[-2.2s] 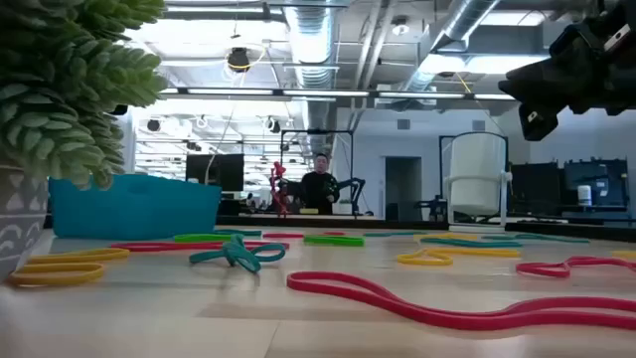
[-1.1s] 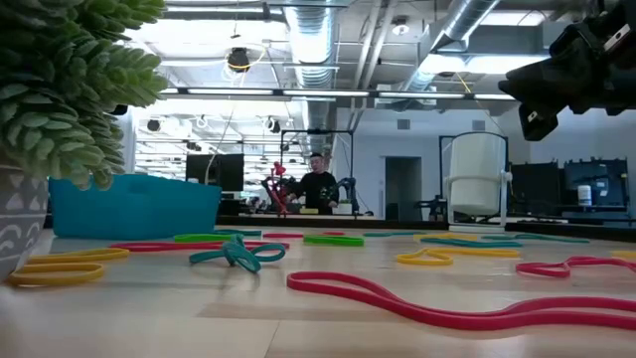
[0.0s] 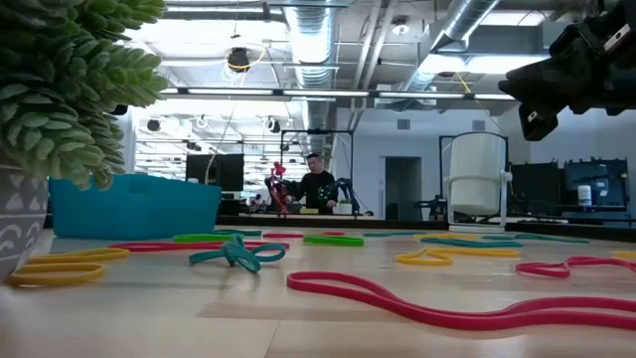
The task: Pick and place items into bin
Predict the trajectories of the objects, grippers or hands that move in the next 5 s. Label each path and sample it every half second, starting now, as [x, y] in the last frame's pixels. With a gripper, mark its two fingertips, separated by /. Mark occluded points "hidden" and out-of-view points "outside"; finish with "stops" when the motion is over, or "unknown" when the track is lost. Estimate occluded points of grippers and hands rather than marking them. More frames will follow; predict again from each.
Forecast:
robot's left gripper: [119, 70]/[95, 58] [119, 70]/[95, 58] [119, 69]/[96, 57] [119, 66]/[96, 54] [153, 48]/[142, 36] [155, 24]/[149, 12] [156, 44]/[157, 36] [155, 29]/[156, 22] [155, 59]/[156, 53] [153, 72]/[151, 64] [153, 80]/[153, 73]
robot's right gripper: [506, 77]/[499, 86] [506, 77]/[499, 86] [506, 77]/[499, 86] [506, 77]/[499, 86] [506, 77]/[499, 86] [502, 80]/[496, 88] [493, 61]/[490, 66] [481, 37]/[477, 45] [444, 99]/[442, 106] [407, 134]/[408, 139] [442, 186]/[444, 188]

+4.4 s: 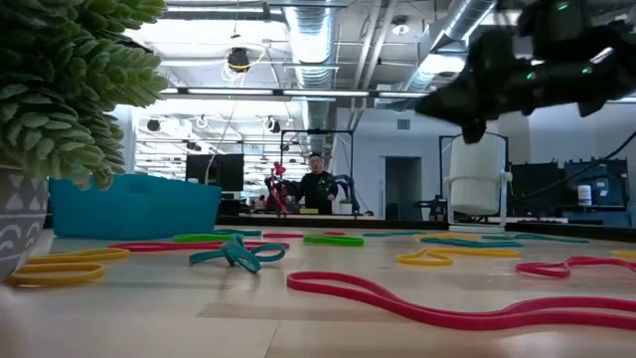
teal rubber band: [537, 238] [537, 238] [537, 238] [537, 238] [537, 238] [535, 238] [495, 215] [430, 177] [345, 145] [230, 123] [206, 118]
robot's left gripper: [154, 70]/[152, 63] [153, 79]/[153, 72] [152, 81]/[153, 75] [152, 81]/[153, 75] [152, 81]/[153, 75] [152, 81]/[153, 75] [152, 81]/[153, 75] [152, 78]/[154, 72] [157, 47]/[155, 39] [180, 61]/[179, 56] [179, 78]/[184, 74]
robot's right gripper: [412, 109]/[411, 115] [426, 182]/[427, 185] [499, 204]/[502, 203] [522, 236]/[525, 233] [520, 237]/[522, 234] [530, 238]/[532, 235] [531, 245]/[532, 244] [462, 212]/[463, 211] [310, 78]/[310, 78] [223, 89]/[223, 89] [198, 78]/[198, 78]

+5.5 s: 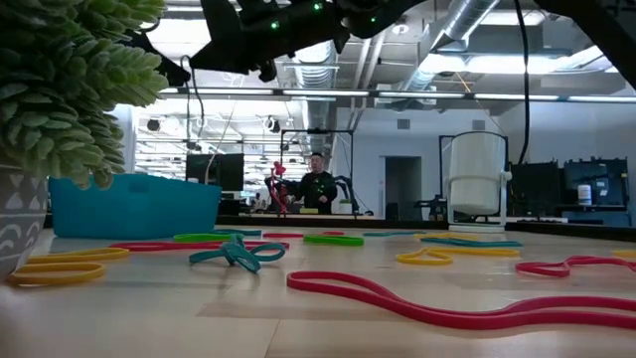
teal rubber band: [194, 101] [173, 118] [161, 134] [160, 149] [161, 163] [157, 177] hidden hidden hidden hidden hidden
robot's left gripper: [183, 85]/[189, 81] [189, 85]/[189, 85] [175, 117]/[175, 117] [173, 133]/[173, 133] [176, 139]/[176, 139] [176, 169]/[176, 169] [182, 187]/[185, 190] [185, 124]/[189, 126] [156, 85]/[163, 85] [166, 95]/[172, 96] [171, 96]/[176, 97]
robot's right gripper: [190, 63]/[190, 63] [189, 61]/[189, 61] [196, 93]/[202, 97] [196, 106]/[204, 111] [199, 109]/[207, 114] [200, 110]/[208, 115] [201, 111]/[209, 115] [270, 111]/[275, 115] [365, 51]/[368, 55] [380, 179]/[381, 181] [381, 210]/[384, 212]

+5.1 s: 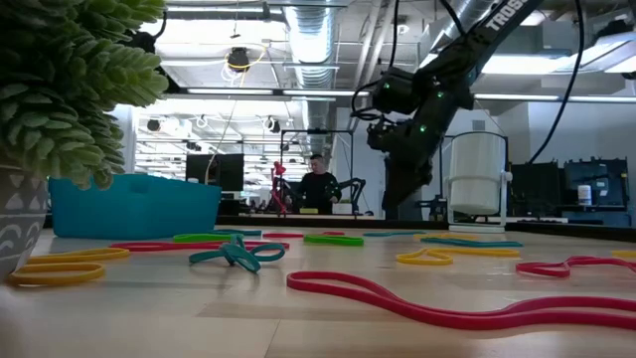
teal rubber band: [395, 234] [395, 234] [395, 234] [395, 234] [395, 234] [395, 234] [395, 234] [344, 188] [294, 143] [254, 120] [236, 123]
robot's left gripper: [172, 94]/[177, 95] [173, 93]/[178, 93] [173, 92]/[178, 93] [173, 92]/[178, 93] [174, 92]/[179, 93] [175, 92]/[179, 93] [175, 93]/[180, 94] [176, 93]/[180, 94] [204, 93]/[206, 93] [230, 90]/[233, 90] [231, 89]/[234, 90]
robot's right gripper: [382, 211]/[384, 212] [391, 226]/[393, 225] [392, 236]/[393, 234] [390, 236]/[391, 234] [391, 238]/[392, 239] [392, 240]/[392, 239] [389, 240]/[389, 240] [341, 186]/[341, 186] [265, 82]/[265, 82] [244, 96]/[244, 96] [233, 80]/[233, 80]

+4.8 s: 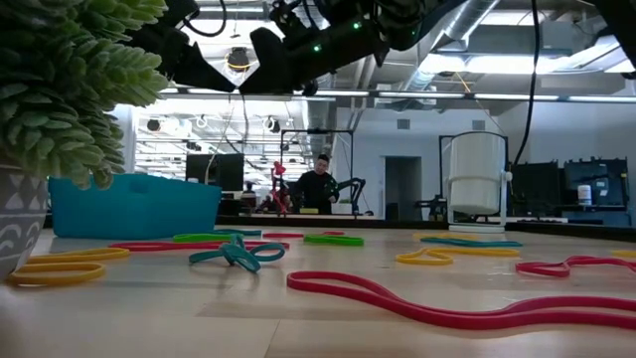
teal rubber band: [240, 126] [232, 117] [211, 130] [190, 147] hidden hidden hidden hidden hidden hidden hidden
robot's left gripper: [231, 91]/[234, 92] [231, 90]/[234, 90] [225, 96]/[225, 96] [187, 145]/[187, 145] [182, 155]/[182, 155] [190, 209]/[190, 209] [186, 220]/[186, 220] [181, 224]/[181, 224] [184, 218]/[184, 218] [181, 224]/[181, 224] [175, 220]/[177, 225]
robot's right gripper: [240, 90]/[240, 90] [232, 76]/[232, 76] [232, 76]/[233, 76] [234, 68]/[238, 70] [240, 87]/[245, 88] [242, 93]/[246, 94] [242, 95]/[246, 96] [242, 95]/[246, 96] [242, 95]/[246, 96] [242, 96]/[246, 97] [244, 90]/[248, 91]

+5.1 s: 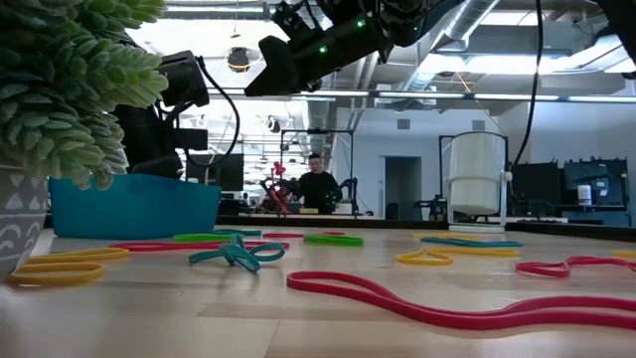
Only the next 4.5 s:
teal rubber band: [237, 233] [237, 233] [237, 233] [237, 233] [237, 233] [237, 233] [239, 179] [239, 134] [235, 125] [230, 115]
robot's left gripper: [175, 221]/[177, 225] [169, 187]/[170, 192] [191, 111]/[194, 111] [186, 81]/[189, 80] [190, 95]/[193, 94] [191, 101]/[194, 100] [191, 100]/[194, 99] [199, 94]/[199, 90] [199, 93]/[199, 90] [185, 59]/[185, 54]
robot's right gripper: [244, 92]/[248, 93] [257, 123]/[261, 123] [250, 171]/[253, 172] [225, 218]/[231, 216] [238, 235]/[244, 233] [242, 241]/[244, 240] [239, 199]/[239, 199] [214, 81]/[214, 81] [199, 78]/[199, 78] [204, 77]/[204, 77]

